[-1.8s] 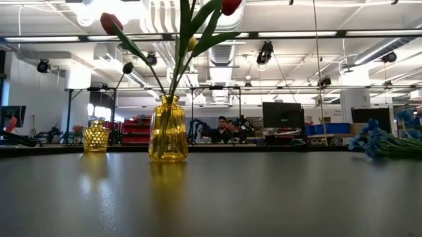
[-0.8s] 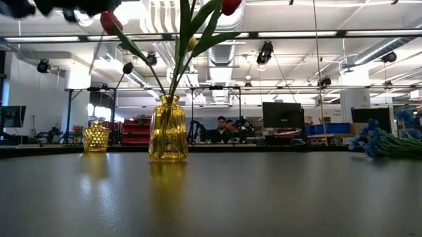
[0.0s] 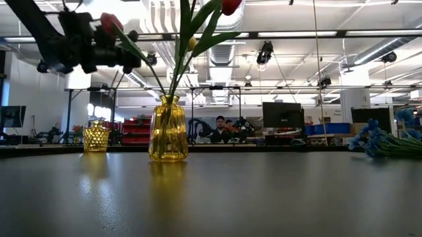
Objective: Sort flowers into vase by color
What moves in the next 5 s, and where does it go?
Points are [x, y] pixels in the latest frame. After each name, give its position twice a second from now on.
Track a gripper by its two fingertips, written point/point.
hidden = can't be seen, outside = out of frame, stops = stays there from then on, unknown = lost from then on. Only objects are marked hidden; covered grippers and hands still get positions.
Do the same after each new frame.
dark purple tulip: [119, 68] [112, 86] [109, 93] [107, 100] stops
blue flower bunch: [390, 141] [390, 141] [390, 141] [390, 141] [390, 141] [390, 141] [390, 141] [390, 141] [390, 141] [384, 142] [357, 131]
left gripper: [123, 57]/[126, 59] [116, 69]/[119, 70] [113, 78]/[117, 79] [112, 85]/[117, 86] [109, 76]/[115, 74] [102, 49]/[107, 44] [95, 22]/[98, 14] [83, 13]/[93, 2] [87, 11]/[99, 4] [86, 8]/[97, 3] [80, 11]/[93, 3]
right gripper: outside outside outside outside outside outside [301, 22]/[311, 32] [338, 69]/[350, 70] [374, 123]/[387, 118] [382, 147]/[391, 144] [360, 145]/[366, 145]

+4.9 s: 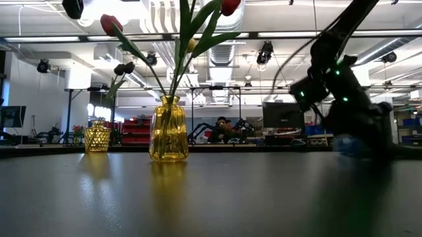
blue flower bunch: [375, 144] [287, 79] [226, 47] [172, 30] [158, 29] [152, 31] [132, 49] [121, 63] [118, 72] [116, 79] [119, 82]
left gripper: [75, 8]/[87, 0] [100, 24]/[116, 16] [104, 42]/[111, 33] [126, 43]/[137, 31] [147, 43]/[155, 31] [159, 40]/[163, 35] [137, 57]/[140, 54] [122, 70]/[125, 68] [117, 77]/[121, 76] [113, 84]/[117, 84] [109, 88]/[115, 89]
right gripper: [381, 159]/[388, 158] [276, 88]/[280, 91] [215, 45]/[218, 49] [167, 17]/[168, 21] [153, 14]/[155, 18] [148, 16]/[152, 22] [178, 5]/[184, 10] [193, 0]/[200, 4] [190, 1]/[199, 5] [189, 3]/[198, 7] [189, 6]/[199, 10]

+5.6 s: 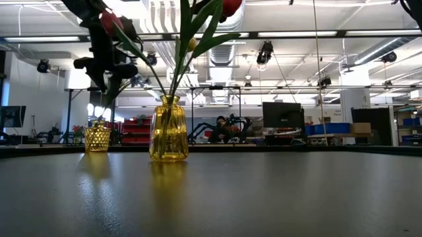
blue flower bunch: [123, 84] [123, 85] [122, 87] [120, 90] [117, 91] [113, 90] [111, 89] stops
left gripper: [105, 92]/[113, 95] [106, 89]/[119, 89] [108, 93]/[118, 91] [109, 97]/[116, 96] [110, 100]/[114, 99] [106, 99]/[111, 98] [94, 97]/[104, 97] [78, 65]/[85, 59] [78, 17]/[84, 7] [77, 7]/[88, 0] [79, 9]/[90, 1]
right gripper: [189, 11]/[200, 13] [189, 6]/[200, 9] [190, 7]/[200, 9] [190, 9]/[200, 11] [191, 11]/[200, 13] [192, 10]/[202, 12] [201, 6]/[210, 8] [216, 0]/[224, 2] outside outside outside

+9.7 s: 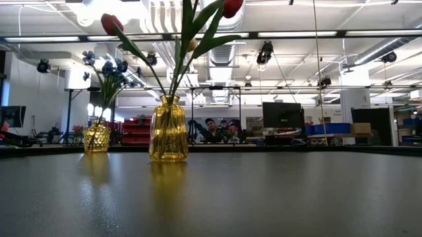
blue flower bunch: hidden [88, 20] [90, 34] [98, 53] [98, 49] [96, 61] [93, 69] [90, 83] [88, 85] stops
left gripper: outside [88, 22]/[92, 20] [93, 45]/[97, 43] [102, 60]/[106, 59] [102, 56]/[106, 54] [100, 66]/[104, 65] [96, 73]/[100, 72] [95, 87]/[100, 86] [81, 68]/[93, 61] [73, 56]/[88, 46] outside

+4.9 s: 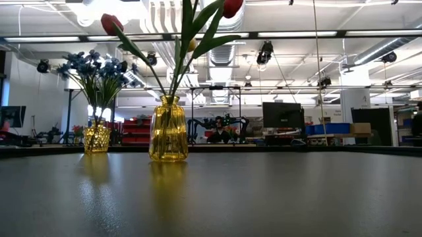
left gripper: outside outside outside outside [124, 65]/[113, 47] [118, 60]/[105, 45] [109, 56]/[95, 44] [108, 62]/[95, 53] [109, 65]/[96, 55] [110, 70]/[100, 61] [111, 73]/[102, 65]
right gripper: outside outside outside outside outside [322, 15]/[326, 11] [327, 45]/[329, 41] [326, 65]/[329, 61] [326, 68]/[328, 65] [328, 65]/[331, 62] [330, 63]/[333, 60]

